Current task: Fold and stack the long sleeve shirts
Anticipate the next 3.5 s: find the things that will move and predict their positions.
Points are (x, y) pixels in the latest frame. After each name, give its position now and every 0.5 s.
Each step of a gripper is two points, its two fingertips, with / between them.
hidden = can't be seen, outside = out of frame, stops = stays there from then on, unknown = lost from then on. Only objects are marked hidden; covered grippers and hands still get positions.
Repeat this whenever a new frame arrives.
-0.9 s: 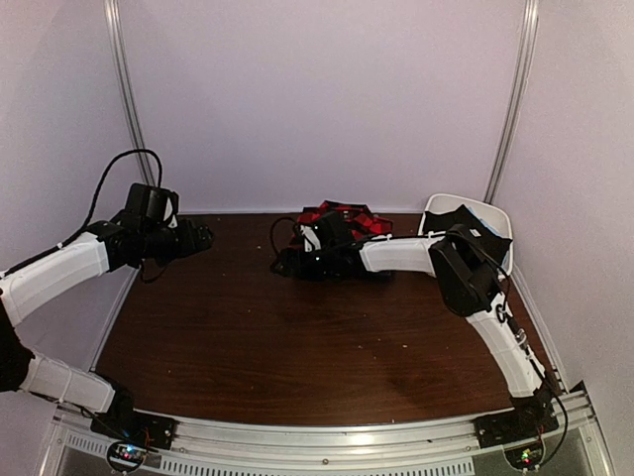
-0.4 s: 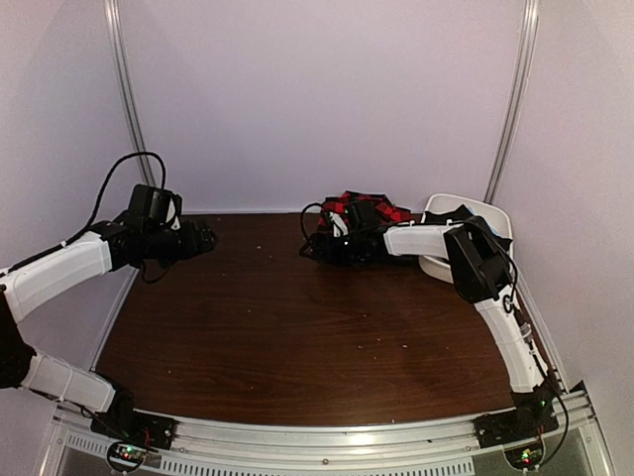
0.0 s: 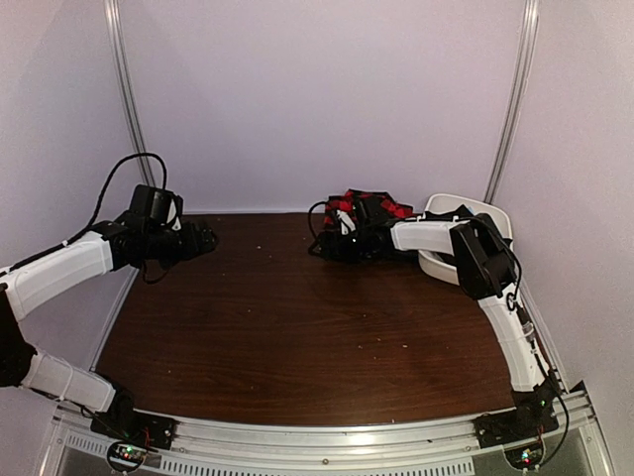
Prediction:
robot's left gripper: (186, 253)/(218, 239) (187, 257)/(218, 243) (200, 253)/(229, 241) (234, 245)/(264, 239) (247, 242)/(277, 238) (240, 243)/(270, 240) stops
robot's right gripper: (312, 251)/(336, 255) (315, 252)/(338, 255) (314, 235)/(339, 239) (339, 217)/(367, 221) (388, 221)/(418, 226) (407, 228)/(438, 234) stops

